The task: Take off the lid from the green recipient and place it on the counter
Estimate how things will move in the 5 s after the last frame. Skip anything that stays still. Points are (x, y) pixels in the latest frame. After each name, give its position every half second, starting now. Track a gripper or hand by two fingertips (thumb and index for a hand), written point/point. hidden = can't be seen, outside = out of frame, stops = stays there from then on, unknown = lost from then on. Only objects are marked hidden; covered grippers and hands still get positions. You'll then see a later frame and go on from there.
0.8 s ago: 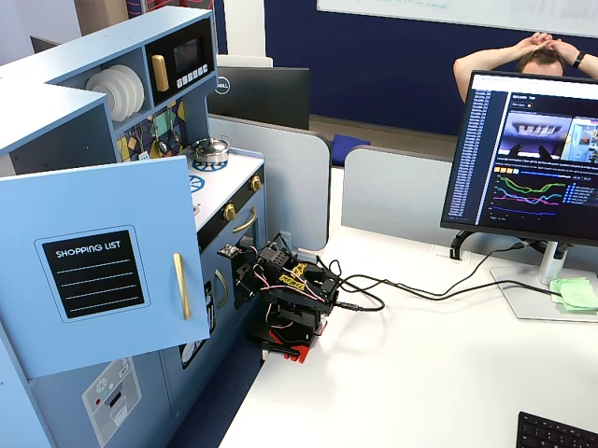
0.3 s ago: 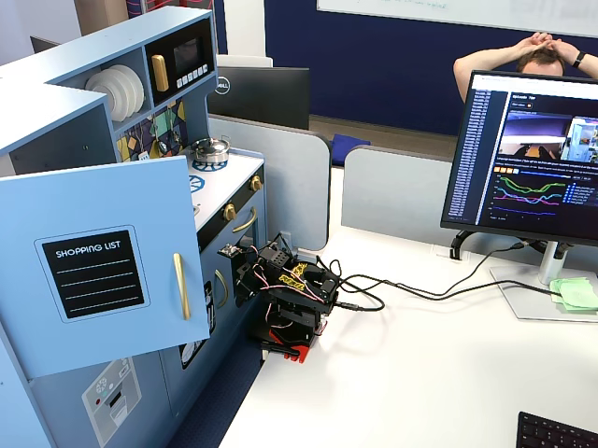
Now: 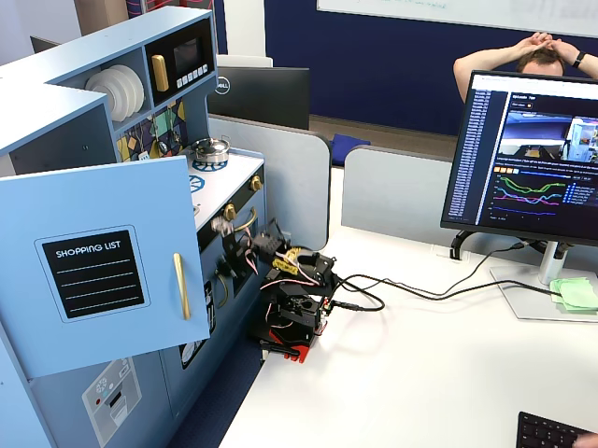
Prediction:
black gripper: (215, 276)/(218, 273) (172, 203)/(176, 196) (169, 198)/(177, 190) (167, 195)/(177, 186) (173, 193)/(178, 188) (194, 183)/(202, 178) (206, 181)/(215, 175) (206, 187)/(215, 182) (206, 189)/(218, 180) (216, 194)/(229, 185) (219, 282)/(222, 278)
operator's hand: (583, 446)/(574, 443) outside outside outside outside outside (589, 375)/(577, 338) (581, 386)/(570, 345) outside outside outside

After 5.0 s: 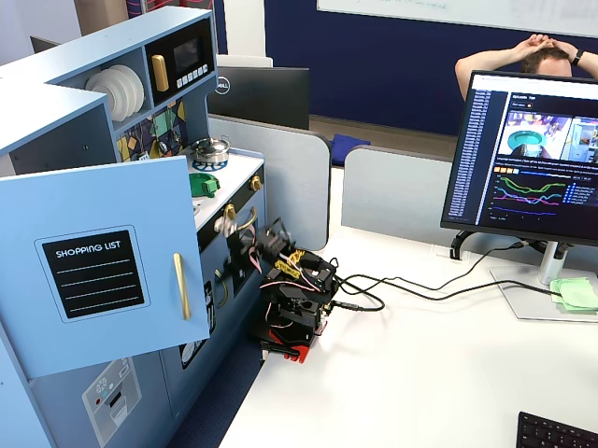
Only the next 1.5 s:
black gripper: (219, 282)/(222, 278) (235, 310)/(237, 308) stops

